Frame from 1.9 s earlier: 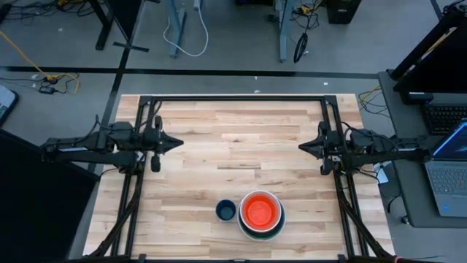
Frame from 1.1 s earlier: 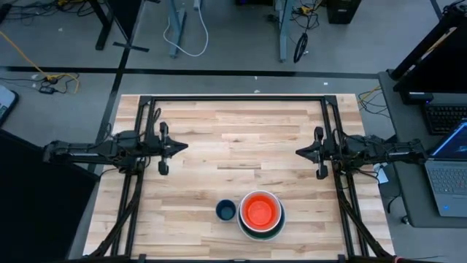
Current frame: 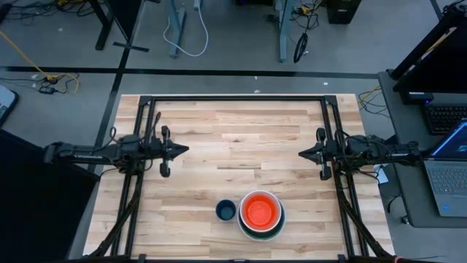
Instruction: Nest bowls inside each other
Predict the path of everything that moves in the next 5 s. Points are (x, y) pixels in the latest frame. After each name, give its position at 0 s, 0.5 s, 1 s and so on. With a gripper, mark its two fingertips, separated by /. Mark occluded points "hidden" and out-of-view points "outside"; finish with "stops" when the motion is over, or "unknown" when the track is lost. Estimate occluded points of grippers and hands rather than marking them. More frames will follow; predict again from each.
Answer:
robot's right gripper: (299, 154)/(299, 154) (294, 158)/(294, 158) (294, 161)/(294, 161) stops

